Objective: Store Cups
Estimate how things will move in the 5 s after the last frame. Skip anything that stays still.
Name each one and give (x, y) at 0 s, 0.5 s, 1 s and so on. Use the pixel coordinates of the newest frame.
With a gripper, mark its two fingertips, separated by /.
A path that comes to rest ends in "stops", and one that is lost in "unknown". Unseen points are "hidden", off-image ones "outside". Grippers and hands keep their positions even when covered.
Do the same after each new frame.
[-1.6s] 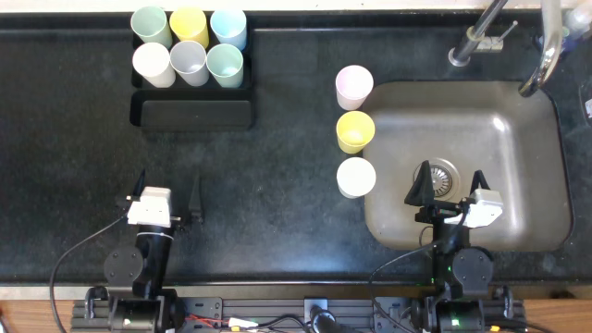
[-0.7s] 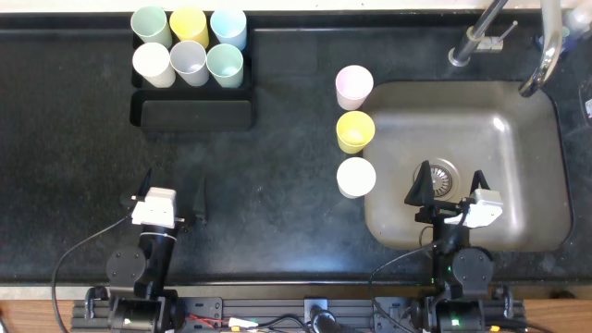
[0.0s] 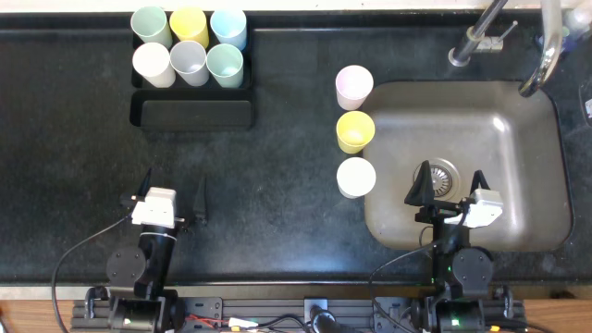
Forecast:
pink cup: (354, 87) (354, 87) (354, 87) (354, 87) (354, 87) (354, 87) (354, 87) (342, 80) (312, 64) (165, 61) (142, 92)
left gripper: (151, 167)/(204, 173) (144, 125)/(199, 131) (136, 82)/(195, 90) (239, 41)/(287, 54) (311, 67)/(351, 77) (320, 77)/(348, 83) (328, 83)/(345, 86) (323, 79)/(328, 81) (292, 62)/(297, 64) (153, 63)/(157, 66) (129, 94)/(134, 97)

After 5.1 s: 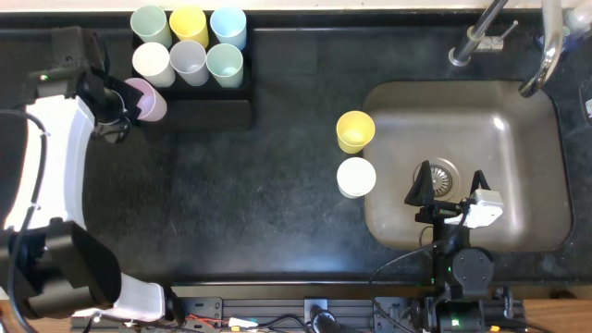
yellow cup: (355, 131) (355, 131) (355, 131) (355, 131) (355, 131) (355, 131) (355, 131) (355, 131) (355, 131) (349, 129) (261, 90)
left gripper: (131, 102)/(136, 105) (135, 103)/(139, 106) (136, 104)/(140, 107) (137, 105)/(142, 108) (129, 114)/(151, 103) (130, 97)/(160, 78) (182, 102)/(212, 88) (246, 113)/(274, 108) (309, 124)/(336, 128) (328, 127)/(337, 131) (242, 89)/(246, 92)

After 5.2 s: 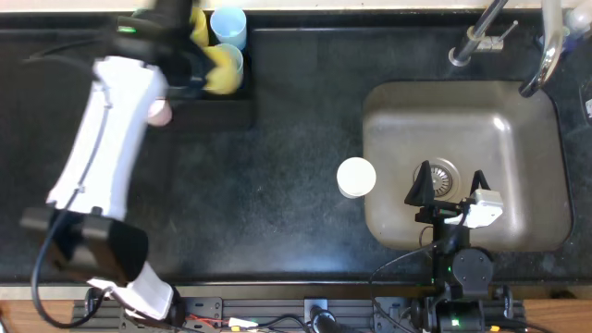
yellow cup: (217, 70) (186, 84) (184, 92) (187, 97) (190, 101) stops
left gripper: (198, 70)/(203, 73) (170, 85)/(175, 88) (169, 93)/(174, 95) (165, 105)/(182, 97) (159, 113)/(186, 97) (114, 128)/(161, 108) (102, 155)/(158, 144) (125, 165)/(179, 161) (139, 171)/(192, 171) stops

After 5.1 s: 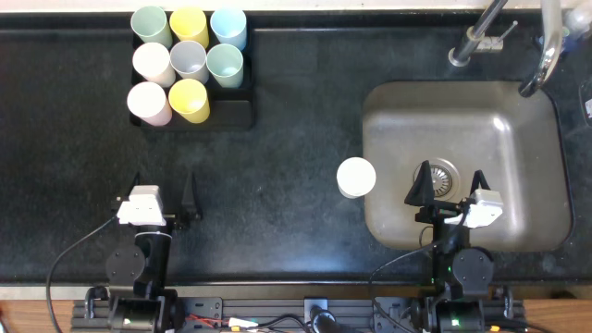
white cup: (356, 178) (356, 178) (356, 178) (356, 178) (356, 178) (357, 178) (331, 161) (286, 131) (240, 101) (233, 103) (235, 107)
right gripper: (426, 161)/(479, 170) (438, 149)/(492, 138) (397, 159)/(443, 141) (367, 170)/(406, 150) (364, 178)/(388, 163) (368, 176)/(377, 170) (342, 157)/(347, 154) (297, 128)/(302, 126) (252, 100)/(257, 97) (245, 101)/(250, 98) (246, 105)/(251, 102)

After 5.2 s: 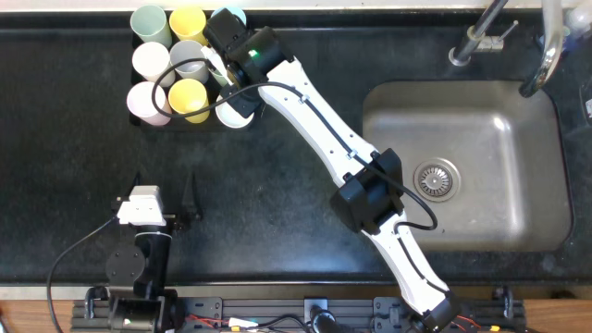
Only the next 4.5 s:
right gripper: (246, 105)/(251, 103) (242, 104)/(254, 97) (238, 102)/(258, 92) (285, 86)/(319, 73) (398, 71)/(451, 61) (449, 129)/(507, 142) (431, 149)/(490, 157) (421, 161)/(481, 167) stops

